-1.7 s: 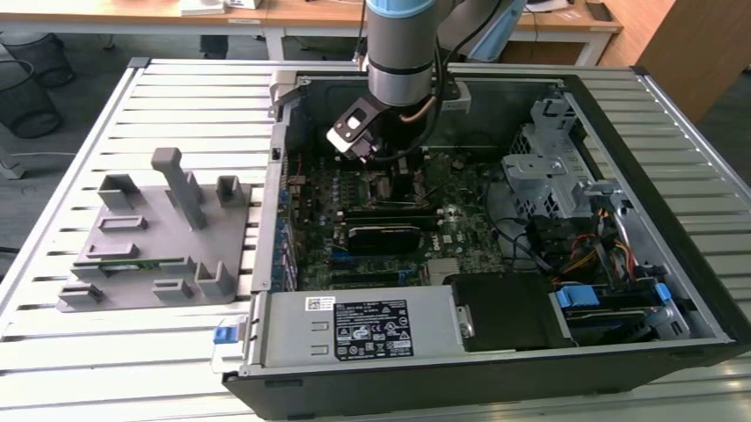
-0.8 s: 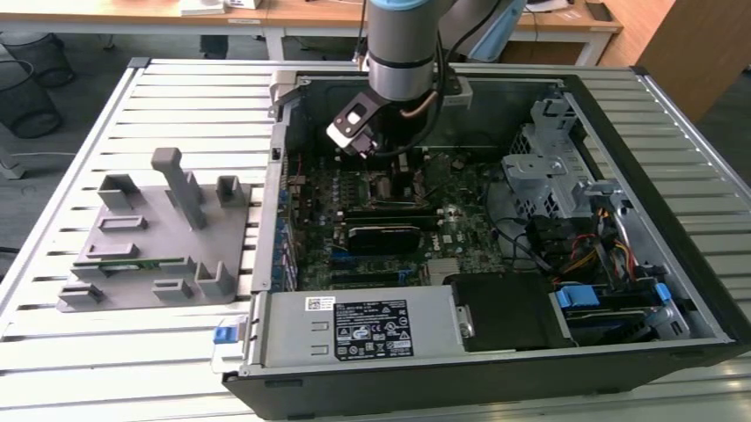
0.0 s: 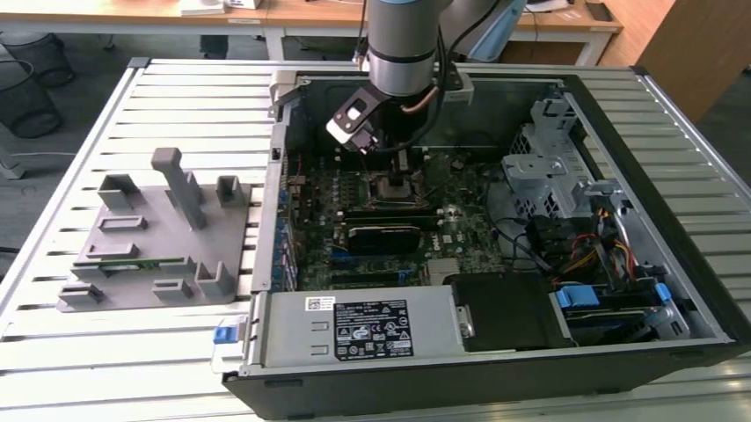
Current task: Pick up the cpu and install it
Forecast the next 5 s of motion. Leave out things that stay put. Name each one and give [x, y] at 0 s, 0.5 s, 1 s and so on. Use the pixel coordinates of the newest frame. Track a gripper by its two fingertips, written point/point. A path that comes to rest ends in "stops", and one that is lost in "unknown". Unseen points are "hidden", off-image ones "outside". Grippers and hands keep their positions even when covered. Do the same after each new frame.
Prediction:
gripper: [395, 190]/[394, 185] [394, 186]/[394, 186] [395, 185]/[395, 185] [395, 184]/[395, 184] [395, 182]/[395, 182] [395, 181]/[395, 181] [395, 179]/[395, 179] [396, 177]/[396, 176] stops

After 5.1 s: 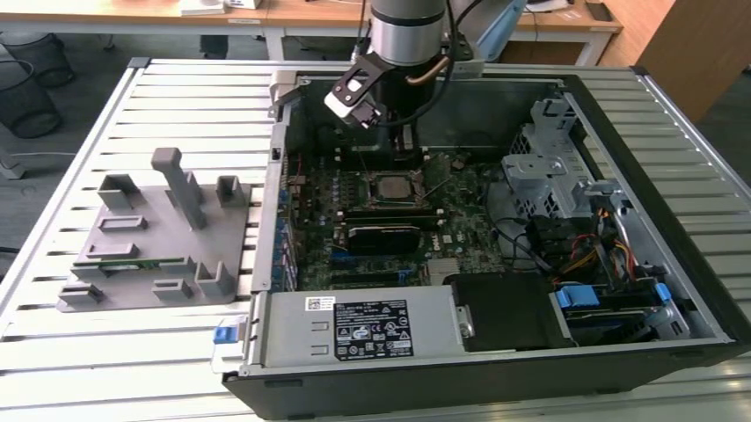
gripper: [398, 172]/[397, 171] [398, 170]/[398, 169] [399, 162]/[399, 162] [402, 159]/[402, 159] [404, 158]/[404, 157] [407, 158]/[407, 157] [410, 158]/[410, 158] [413, 158]/[413, 158] [417, 159]/[417, 158] [421, 159]/[420, 159] [424, 159]/[424, 159]

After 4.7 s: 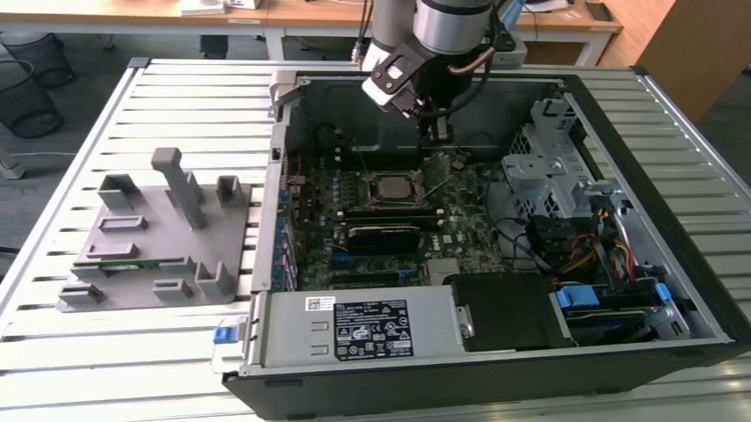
gripper: [422, 159]/[422, 159] [424, 160]/[424, 159] [427, 161]/[427, 161] [434, 161]/[433, 161] [437, 162]/[437, 162] [440, 164]/[440, 163] [445, 164]/[445, 164] [449, 164]/[449, 164] [452, 164]/[452, 164] stops

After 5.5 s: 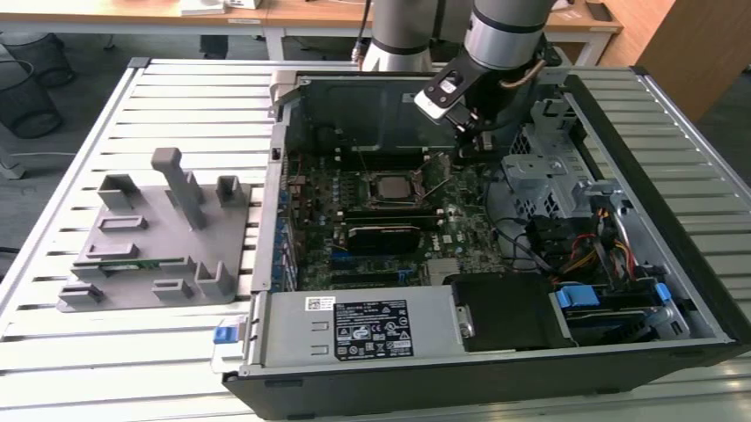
gripper: [458, 167]/[457, 167] [457, 170]/[457, 169] [456, 170]/[456, 170] [455, 169]/[455, 168] [455, 169]/[455, 169] [451, 169]/[451, 169] [447, 169]/[446, 169] [443, 169]/[443, 169] [440, 170]/[440, 170] [437, 171]/[437, 171] [434, 173]/[434, 172]

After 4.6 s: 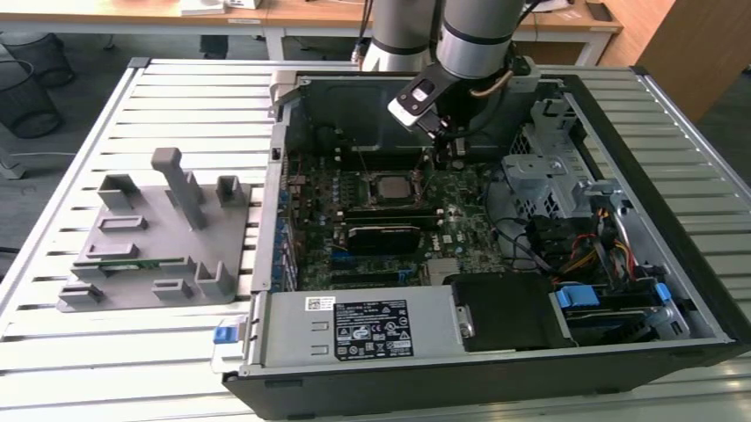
metal CPU socket load plate: [424, 169] [422, 169] [421, 169] [419, 168] [417, 168] [405, 176] [394, 186] stops
gripper: [436, 172]/[436, 171] [434, 173]/[434, 173] [431, 174]/[431, 174] [429, 175]/[429, 175] [427, 176]/[427, 175] [425, 176]/[425, 176] [422, 177]/[422, 177] [418, 178]/[418, 178] [412, 179]/[412, 179] [405, 179]/[405, 179] [399, 180]/[399, 179]

